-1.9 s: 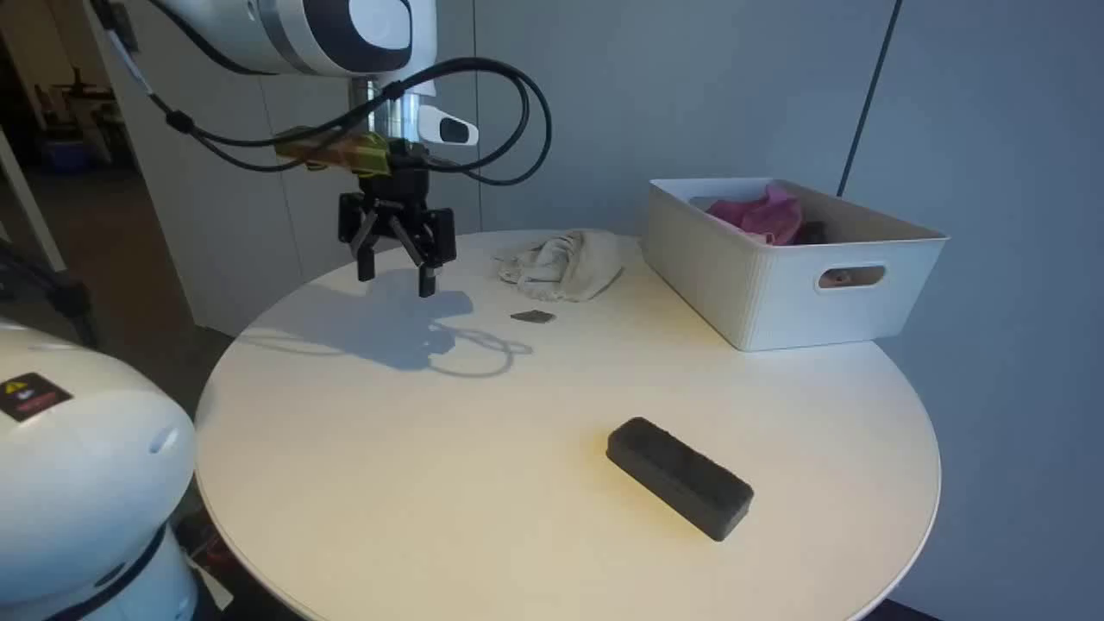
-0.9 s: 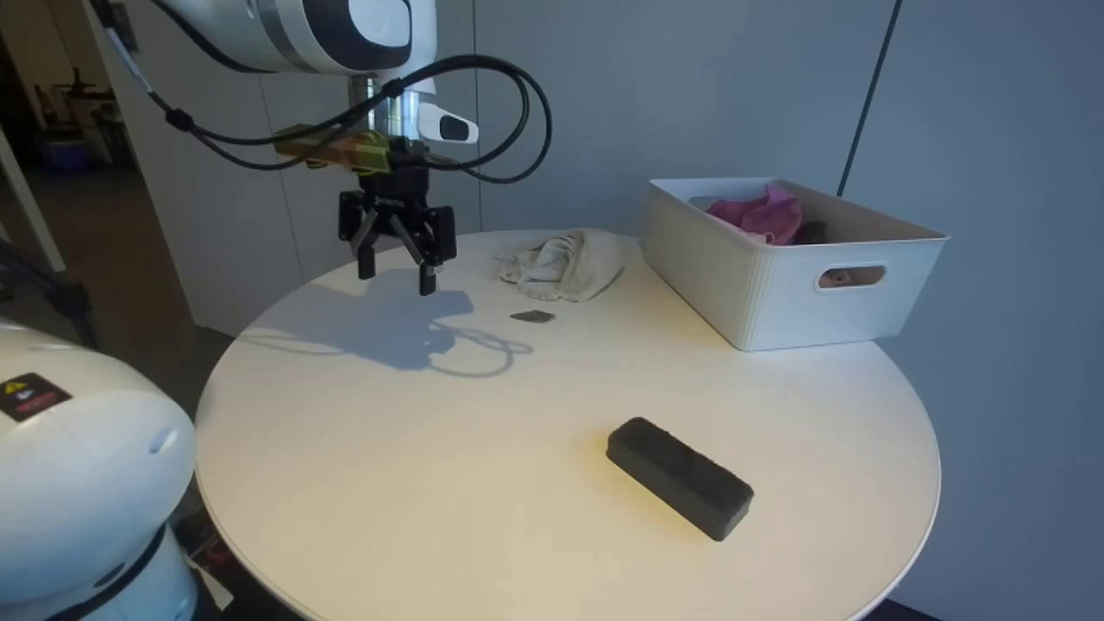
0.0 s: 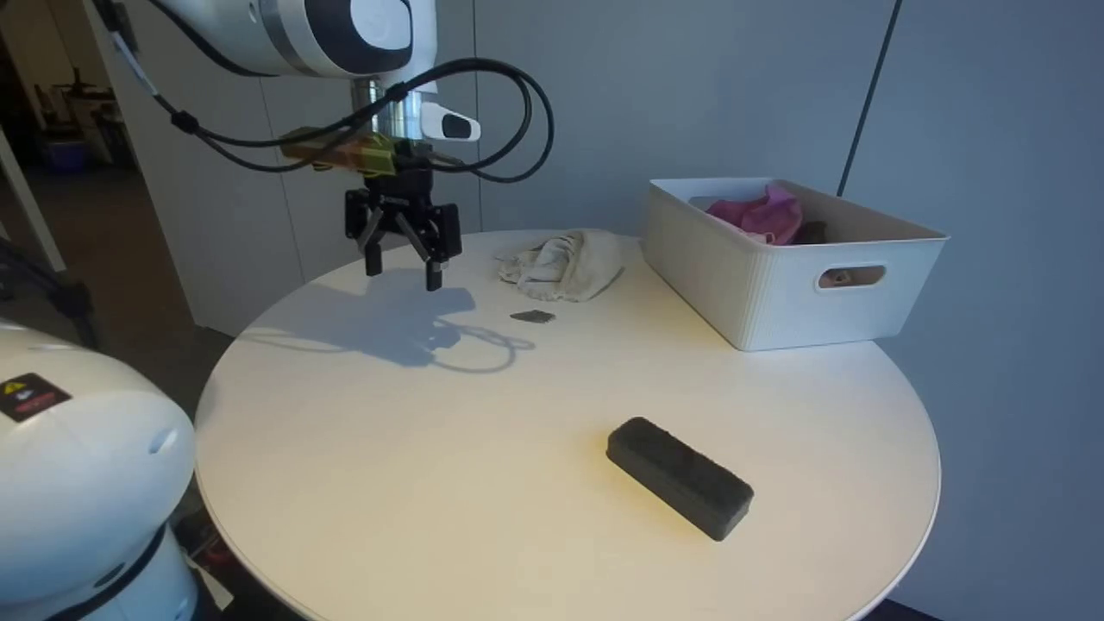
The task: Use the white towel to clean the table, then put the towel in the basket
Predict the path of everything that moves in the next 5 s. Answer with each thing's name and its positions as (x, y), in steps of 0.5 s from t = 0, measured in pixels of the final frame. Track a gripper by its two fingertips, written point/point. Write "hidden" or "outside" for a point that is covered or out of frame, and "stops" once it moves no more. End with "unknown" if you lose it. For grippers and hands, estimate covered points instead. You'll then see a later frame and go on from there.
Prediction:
white towel: (562, 264) (562, 264) (562, 264) (562, 264) (561, 266) (546, 266) (527, 277) (508, 289) (495, 298) (503, 298) (510, 298)
gripper: (435, 289)/(379, 276) (508, 236)/(457, 236) (575, 224)/(528, 223) (591, 254)/(547, 251) (583, 263)/(553, 260) (564, 263)/(552, 262) (564, 204)/(552, 203) (543, 211)/(529, 209) (509, 299)/(495, 294) (550, 331)/(538, 327) (533, 284)/(520, 282)

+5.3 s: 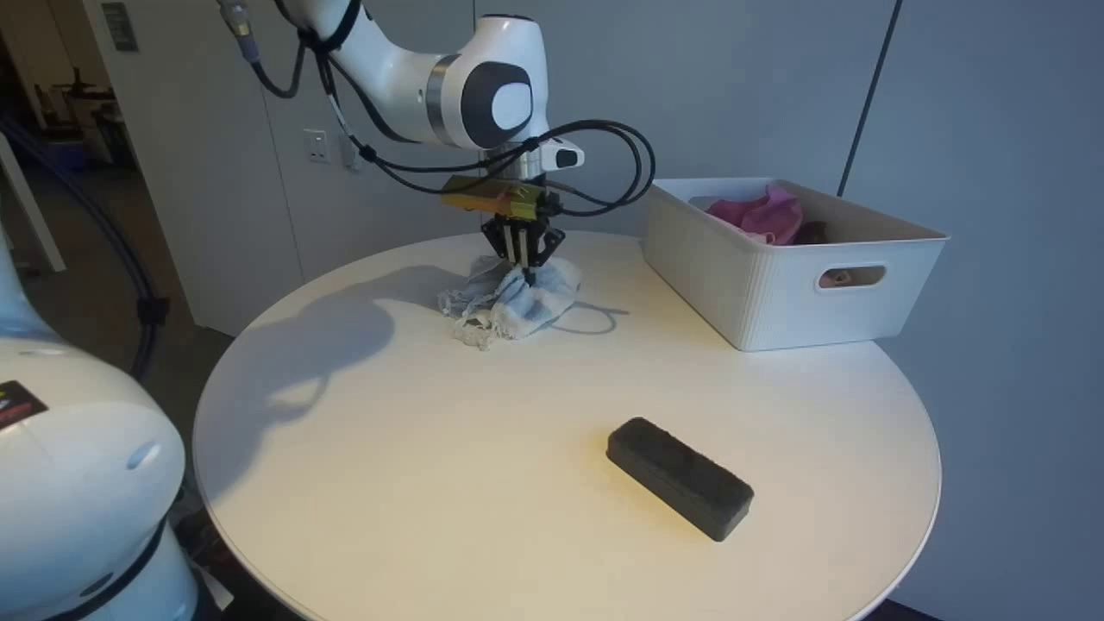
white towel: (514, 298) (548, 325) (559, 338) (483, 308) (518, 319) (510, 314) (481, 299) (505, 251) (546, 150) (641, 109) (726, 77)
gripper: (532, 285)/(520, 283) (576, 326)/(563, 322) (575, 337)/(562, 333) (471, 304)/(458, 301) (530, 308)/(517, 304) (559, 309)/(547, 305) (480, 293)/(467, 289) (506, 217)/(492, 218) (554, 81)/(539, 89) outside/(642, 1) (736, 22)/(721, 31)

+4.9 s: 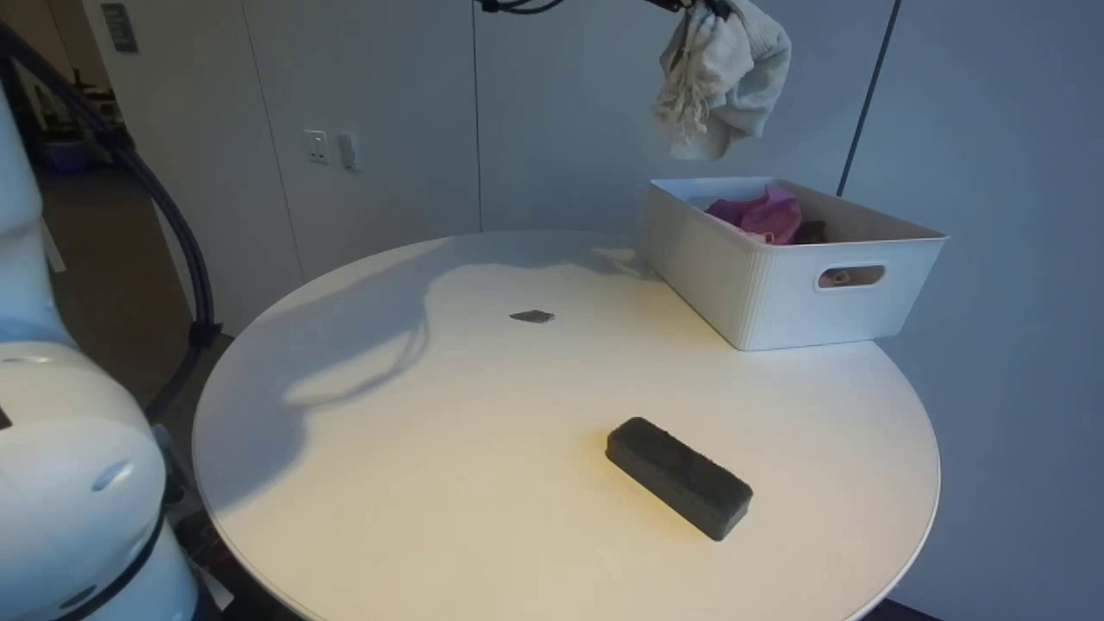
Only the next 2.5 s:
white towel: (723, 74) (749, 93) (737, 151) (715, 219) (711, 234) (711, 235)
gripper: (730, 15)/(715, 24) (757, 42)/(744, 49) (757, 40)/(743, 50) (740, 38)/(707, 57) (632, 71)/(594, 75) (552, 175)/(514, 163)

